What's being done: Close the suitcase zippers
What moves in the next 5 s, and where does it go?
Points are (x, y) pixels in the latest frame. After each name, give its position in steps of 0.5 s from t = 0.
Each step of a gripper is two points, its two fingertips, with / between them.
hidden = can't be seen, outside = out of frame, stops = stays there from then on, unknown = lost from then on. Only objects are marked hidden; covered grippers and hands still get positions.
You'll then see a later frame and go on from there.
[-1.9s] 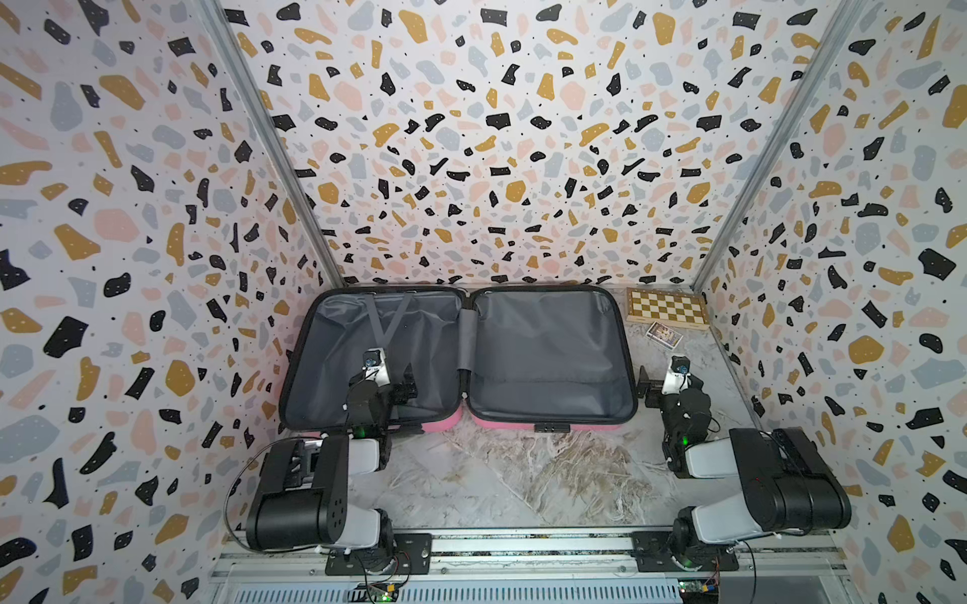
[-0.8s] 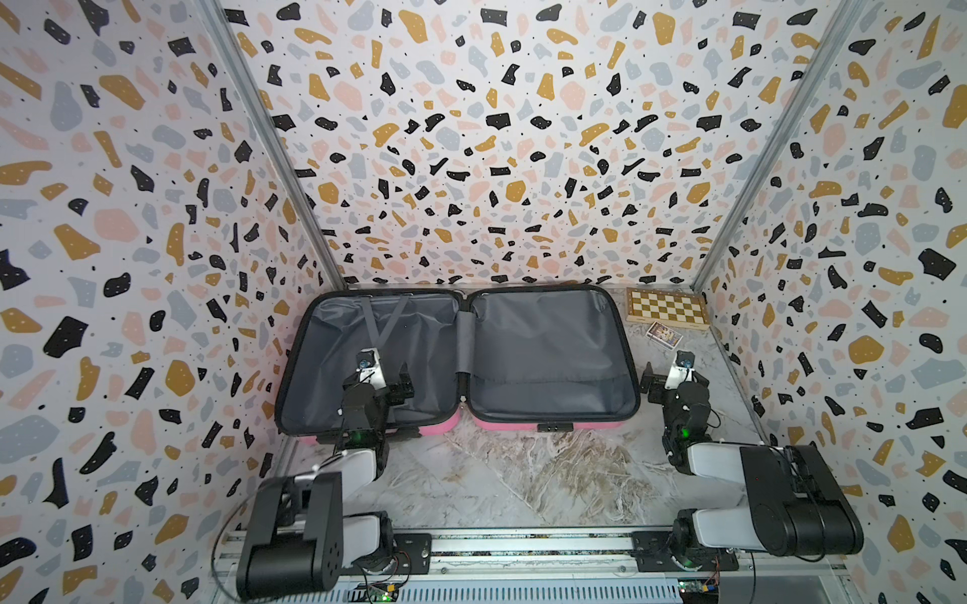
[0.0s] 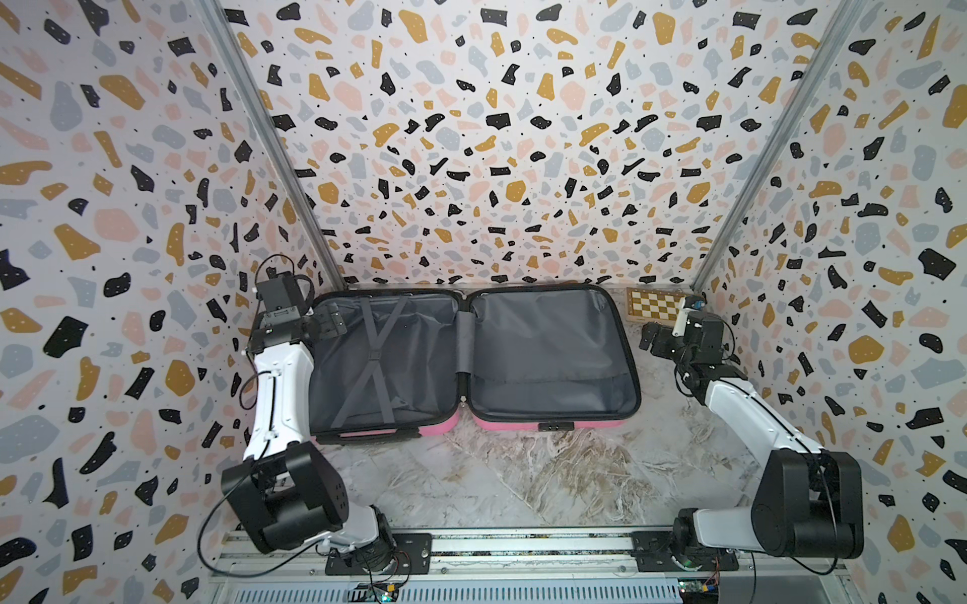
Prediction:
pink suitcase: (459, 361) (459, 361) (459, 361) (463, 359) (465, 351) (467, 338) (466, 330) (455, 334) (452, 351) stops
robot's left gripper: (294, 332)/(334, 319) (272, 346)/(299, 338) (282, 359)/(299, 354) (297, 361)/(299, 360) (290, 333)/(291, 333) (315, 276)/(317, 276) (389, 224)/(391, 224) (500, 260)/(501, 261) (540, 276)/(551, 289) (511, 356)/(530, 371) (496, 441)/(510, 452)
robot's right gripper: (645, 328)/(681, 337) (623, 330)/(655, 335) (620, 316)/(652, 320) (615, 321)/(647, 325) (608, 344)/(633, 345) (615, 349)/(622, 349) (594, 357)/(598, 357) (553, 368)/(560, 370) (544, 361)/(552, 364) (550, 361)/(557, 363) (546, 352)/(555, 353)

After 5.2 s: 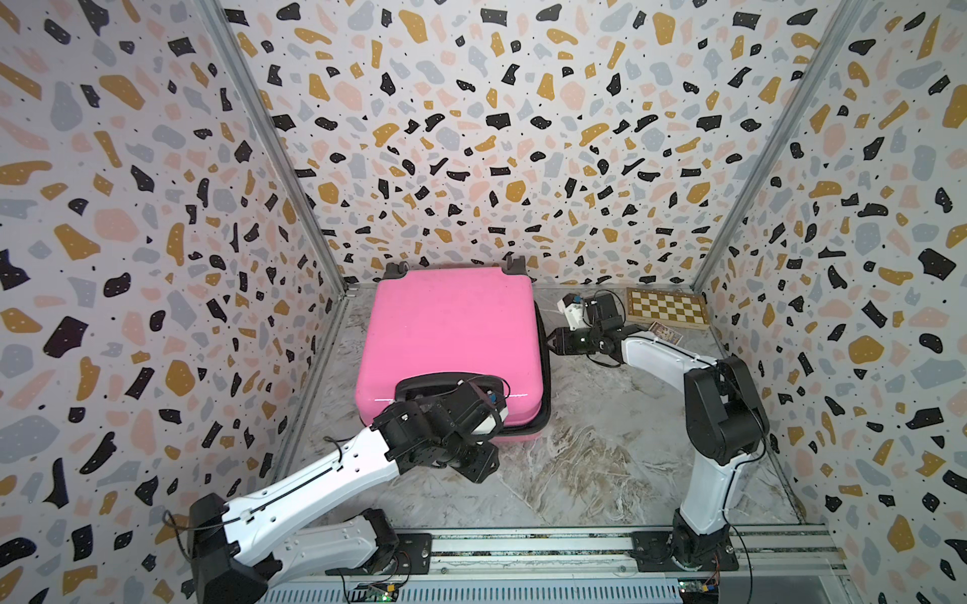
robot's left gripper: (482, 457)/(497, 467) (462, 456)/(478, 464) (440, 448)/(459, 453) (412, 434)/(432, 431) (387, 422)/(410, 414) (351, 410)/(385, 389) (374, 390)/(402, 368) (391, 384)/(406, 369) (373, 365)/(382, 358) (371, 342)/(380, 338) (380, 330)/(389, 328)
robot's right gripper: (542, 343)/(552, 343) (537, 331)/(550, 330) (535, 318)/(538, 318) (559, 340)/(561, 340) (554, 373)/(556, 373) (584, 359)/(596, 362) (597, 359)/(612, 362) (596, 355)/(611, 357) (625, 344)/(642, 348) (621, 353)/(636, 356) (585, 341)/(599, 340)

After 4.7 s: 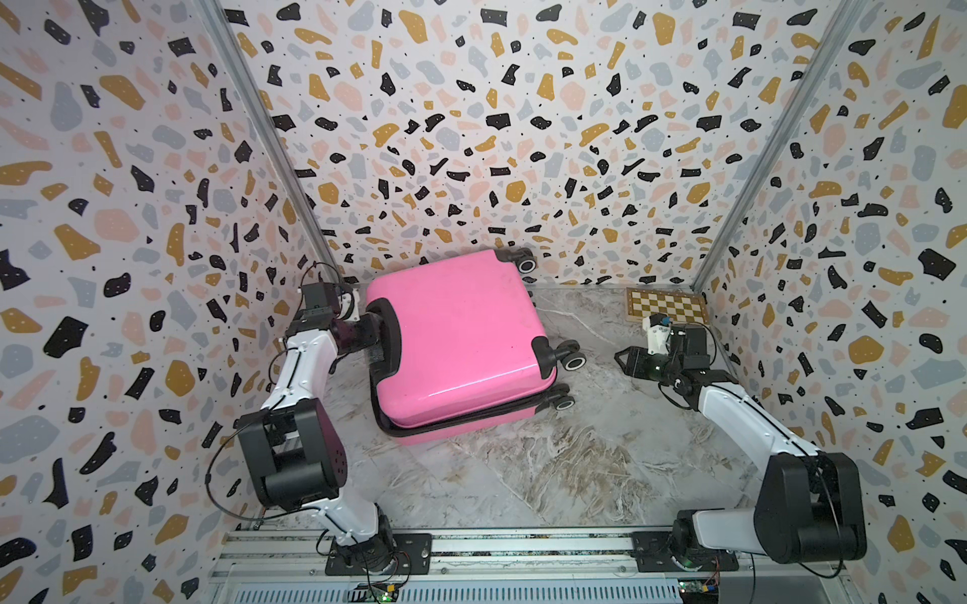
robot's left gripper: (374, 336)/(384, 332) (382, 328)/(391, 325) (400, 285)/(417, 283) (382, 272)/(414, 269) (373, 354)/(389, 346) (411, 416)/(422, 410) (394, 405)/(406, 397) (371, 386)/(393, 375) (384, 382)/(413, 369) (429, 400)/(458, 388) (440, 411)/(470, 397)
robot's right gripper: (616, 355)/(631, 358) (566, 341)/(581, 337) (540, 392)/(551, 381) (513, 412)/(524, 399) (576, 310)/(592, 305) (578, 278)/(592, 276) (573, 317)/(586, 311) (550, 353)/(562, 341) (560, 354)/(575, 343) (575, 293)/(597, 282) (565, 306)/(582, 294)

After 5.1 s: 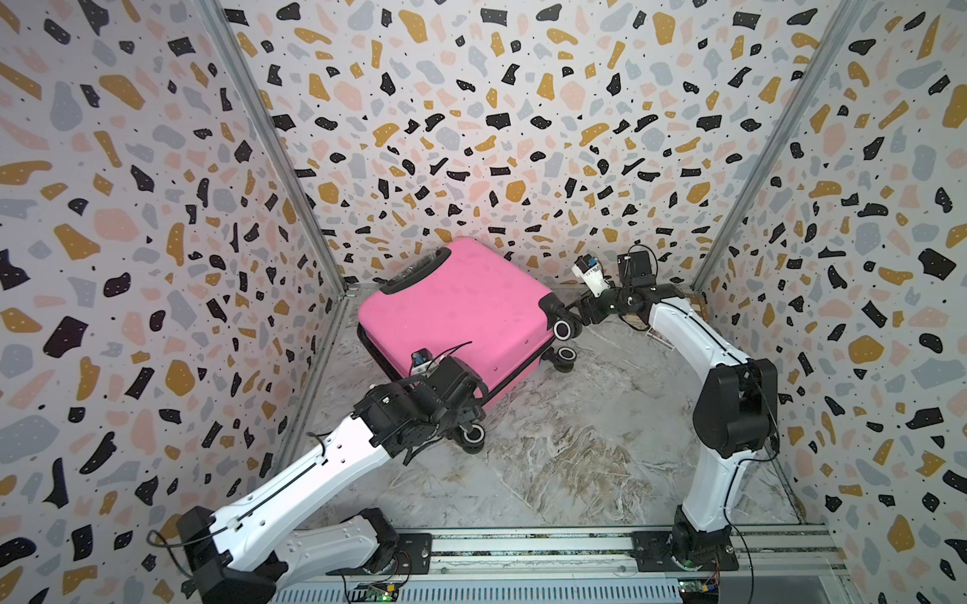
pink suitcase: (458, 332) (446, 334) (437, 337) (431, 340) stops
robot's left gripper: (440, 413)/(470, 399) (398, 429)/(431, 413) (364, 435)/(398, 413) (354, 401)/(399, 393) (443, 392)/(482, 406) (483, 384)/(520, 400) (494, 386)/(530, 399) (492, 391)/(528, 395) (494, 394)/(529, 396) (504, 400)/(515, 402) (493, 395)/(514, 398)
robot's right gripper: (563, 311)/(580, 299) (542, 354)/(555, 339) (535, 363)/(547, 348) (507, 399)/(517, 380) (536, 378)/(551, 362) (535, 382)/(546, 371) (526, 388)/(534, 378) (526, 389)/(535, 379) (529, 388)/(540, 376) (538, 390)/(551, 379) (529, 400)/(538, 383)

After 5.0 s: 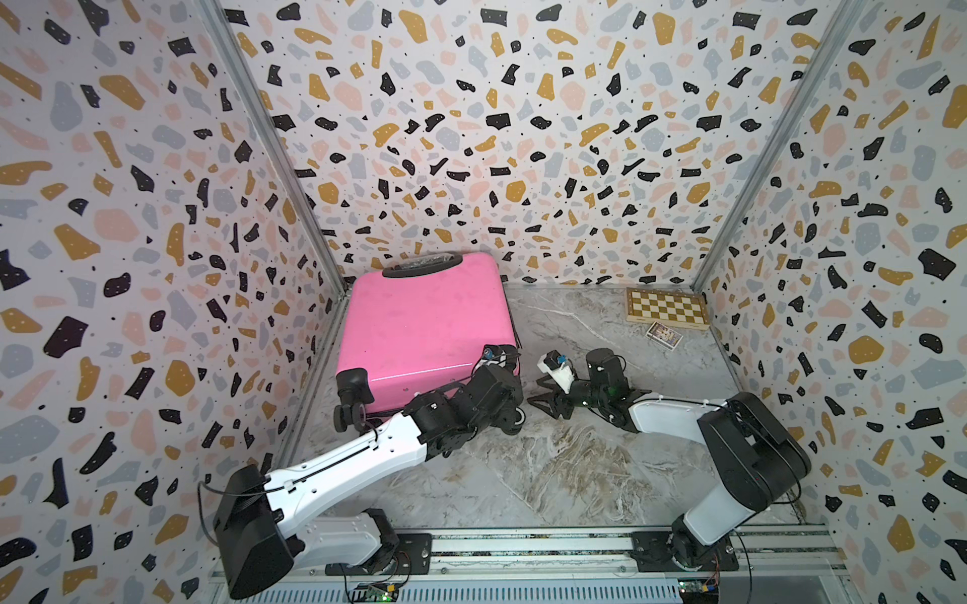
robot's left gripper: (493, 395)/(514, 398) (492, 396)/(524, 402) (494, 390)/(528, 395) (495, 390)/(523, 394) (498, 390)/(518, 392) (498, 391)/(518, 394) (499, 392)/(520, 395) (504, 395)/(524, 400) (499, 379)/(537, 398) (359, 371)/(409, 366) (321, 417)/(368, 397)
robot's right gripper: (529, 400)/(538, 383) (517, 389)/(523, 375) (514, 387)/(517, 377) (514, 383)/(515, 382) (517, 387)/(517, 386) (515, 394)/(515, 393) (509, 401)/(510, 400) (506, 404)/(506, 404) (509, 410)/(509, 410) (518, 406)/(518, 405) (519, 405)/(519, 405)

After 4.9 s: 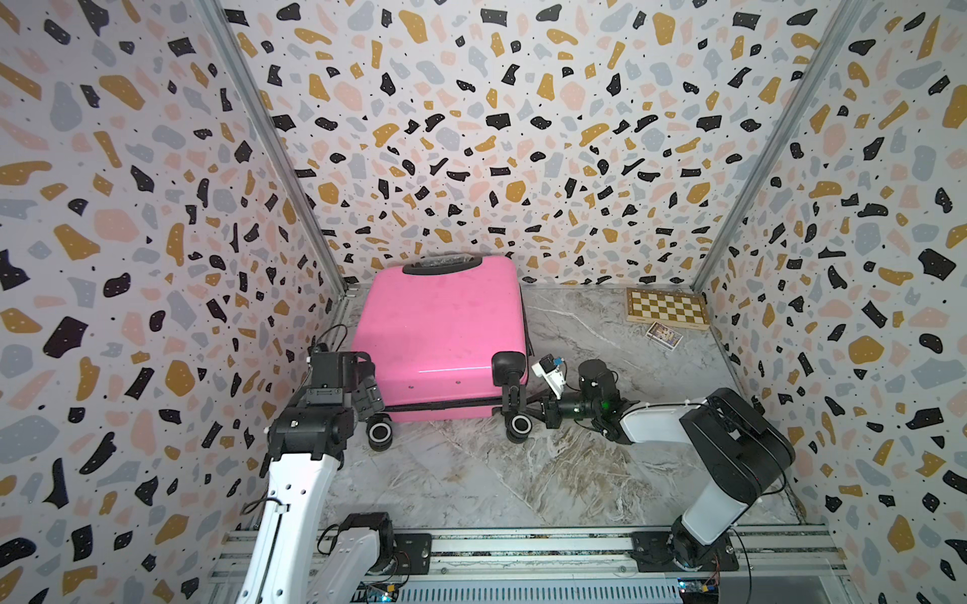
pink suitcase: (440, 340) (446, 338) (452, 337) (458, 337) (465, 336) (469, 335) (472, 335) (477, 335) (486, 335) (496, 334) (500, 334)
robot's left gripper: (316, 410)/(365, 392) (348, 418)/(386, 400) (380, 406)/(398, 398) (395, 408)/(412, 400) (405, 407)/(421, 398) (411, 406)/(427, 397) (416, 407)/(432, 398) (429, 410)/(446, 401) (450, 411)/(484, 403) (439, 384)/(479, 392) (460, 395)/(493, 405)
robot's right gripper: (519, 406)/(519, 405) (523, 402)/(524, 401) (538, 389)/(538, 389) (539, 391)/(540, 390) (530, 397)/(531, 397) (527, 394)/(527, 394) (516, 401)/(516, 401) (491, 413)/(492, 413) (497, 417)/(497, 416) (536, 398)/(537, 398) (541, 399)/(542, 398)

